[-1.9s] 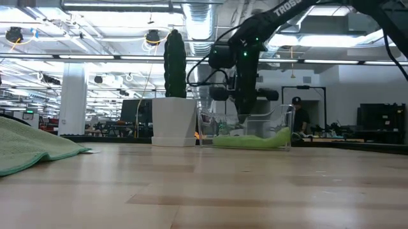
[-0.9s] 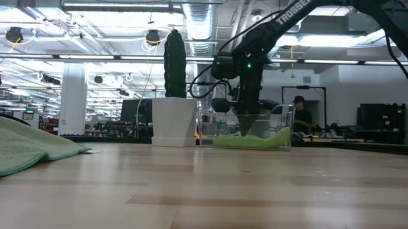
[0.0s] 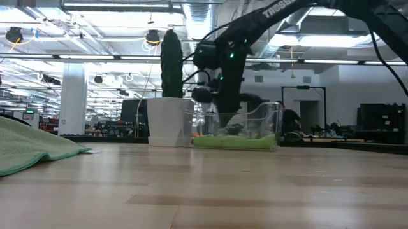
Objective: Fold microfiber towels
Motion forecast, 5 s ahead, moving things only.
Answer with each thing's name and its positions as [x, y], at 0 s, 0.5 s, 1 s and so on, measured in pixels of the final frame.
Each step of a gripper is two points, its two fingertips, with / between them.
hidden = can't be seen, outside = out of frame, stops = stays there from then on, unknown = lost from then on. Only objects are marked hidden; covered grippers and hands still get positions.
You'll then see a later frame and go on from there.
pale green microfiber towel: [19, 145] [19, 145] [19, 145] [19, 145] [19, 145] [19, 145] [19, 145] [19, 145] [19, 145] [21, 146] [30, 116]
robot's left gripper: outside outside outside outside [28, 14]/outside outside outside outside outside outside [24, 49]/[23, 49]
robot's right gripper: [223, 124]/[224, 124] [266, 134]/[266, 134] [263, 116]/[263, 116] [294, 55]/[296, 55] [318, 15]/[317, 27] outside/[184, 10] [229, 31]/[209, 57] outside/[304, 7] outside/[293, 17] outside/[296, 18] outside/[279, 19]

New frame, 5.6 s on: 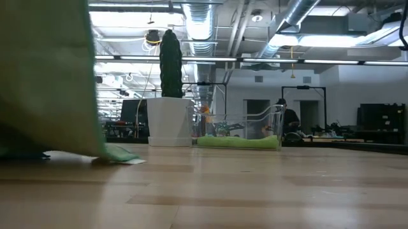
pale green microfiber towel: [41, 80] [45, 84] [40, 87] [36, 88] [30, 91] [29, 92] [41, 89] [45, 90] [62, 92] [82, 88] [157, 81]
robot's right gripper: outside [124, 106]/[130, 95] [128, 140]/[133, 127] [136, 147]/[131, 130] [119, 180]/[113, 158] [121, 178]/[120, 177] [156, 125]/[156, 124] [141, 108]/[123, 101] [119, 172]/[115, 153] [153, 112]/[153, 112] [274, 12]/[274, 12]

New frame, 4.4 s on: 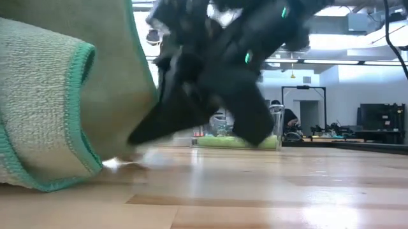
pale green microfiber towel: [70, 89] [131, 86] [212, 69] [211, 71] [205, 83] [235, 78] [242, 73] [233, 89] [225, 108] [227, 127] [226, 139]
robot's left gripper: outside outside outside outside outside [188, 8]/[188, 8] outside outside [136, 45]/[136, 45] [144, 79]/[144, 79] [135, 90]/[135, 90]
robot's right gripper: [133, 140]/[133, 139] [257, 22]/[257, 22] outside outside [313, 3]/[313, 2] outside outside outside [382, 56]/[382, 56] [367, 103]/[366, 102] [350, 121]/[349, 120]

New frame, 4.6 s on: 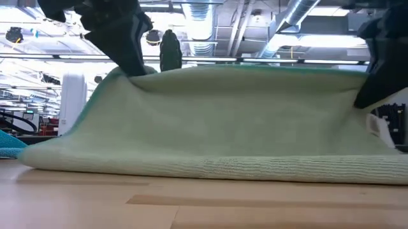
pale green microfiber towel: [228, 130] [225, 141] [222, 151] [219, 158] [217, 162] [217, 162] stops
robot's left gripper: [142, 83]/[142, 83] [135, 90]/[135, 90] [141, 88]/[139, 89] [154, 87]/[150, 93] [172, 15]/[171, 5] [123, 54]/[123, 54] [86, 132]/[86, 132] [75, 172]/[75, 172] [88, 151]/[88, 151] [64, 118]/[64, 118] [36, 168]/[36, 168]
robot's right gripper: [360, 106]/[359, 106] [349, 121]/[349, 120] [345, 123]/[342, 118] [341, 128]/[339, 120] [355, 38]/[349, 44] [364, 98]/[363, 98] [374, 157]/[373, 156] [381, 174]/[380, 173] [381, 115]/[381, 115] [398, 175]/[397, 174] [395, 158]/[394, 158]

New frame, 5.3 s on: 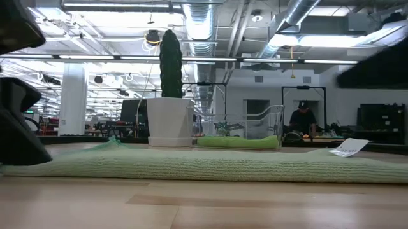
robot's left gripper: [49, 166]/[49, 166] [46, 170]/[46, 170] [15, 170]/[15, 170] [85, 44]/[85, 44] [145, 178]/[145, 178] [153, 174]/[153, 174] [177, 95]/[177, 95] [128, 169]/[128, 169] [125, 160]/[125, 160] [133, 126]/[133, 126] [87, 165]/[87, 165]
robot's right gripper: [339, 81]/[338, 82] [219, 105]/[219, 106] [204, 196]/[204, 196] [221, 177]/[221, 177] [217, 107]/[217, 108] [186, 113]/[186, 113] [197, 177]/[197, 176] [199, 178]/[200, 178] [140, 108]/[141, 109] [123, 185]/[124, 184] [122, 180]/[123, 179]

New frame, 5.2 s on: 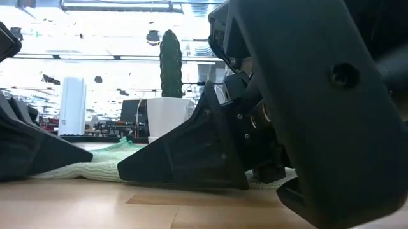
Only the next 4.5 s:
pale green microfiber towel: [221, 166] [217, 167] [222, 166] [227, 165] [228, 165] [228, 165] [229, 165] [230, 165] [231, 165] [234, 166]
robot's left gripper: [83, 184]/[83, 184] [71, 176]/[71, 176] [92, 169]/[92, 169] [99, 116]/[99, 116] [122, 100]/[122, 100] [113, 147]/[113, 147] [137, 87]/[137, 87] [151, 59]/[151, 59] [153, 69]/[153, 69] [154, 75]/[154, 75]
robot's right gripper: [122, 178]/[123, 177] [267, 93]/[266, 94] [362, 184]/[362, 184] [352, 171]/[351, 171] outside outside outside outside outside outside

